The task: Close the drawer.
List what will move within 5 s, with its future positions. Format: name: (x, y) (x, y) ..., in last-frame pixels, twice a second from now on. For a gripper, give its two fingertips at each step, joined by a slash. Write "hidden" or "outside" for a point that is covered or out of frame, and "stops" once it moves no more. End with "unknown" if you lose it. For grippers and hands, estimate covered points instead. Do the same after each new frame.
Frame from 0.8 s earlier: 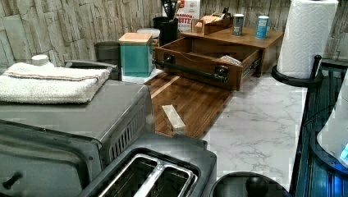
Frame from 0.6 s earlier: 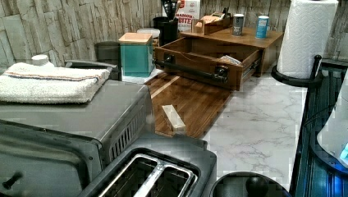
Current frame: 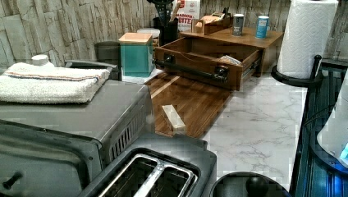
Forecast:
wooden drawer with black handle: (208, 62) (208, 62) (208, 62) (208, 62) (208, 62) (208, 61) (215, 57) (224, 50) (228, 48) stops
black robot gripper: (164, 27)/(166, 27) (161, 36)/(164, 36) (154, 47)/(157, 47) (162, 65)/(166, 65) (170, 78)/(173, 78) (177, 78)/(181, 78) (187, 73)/(190, 73) (198, 65)/(201, 65) (202, 61)/(205, 62) stops

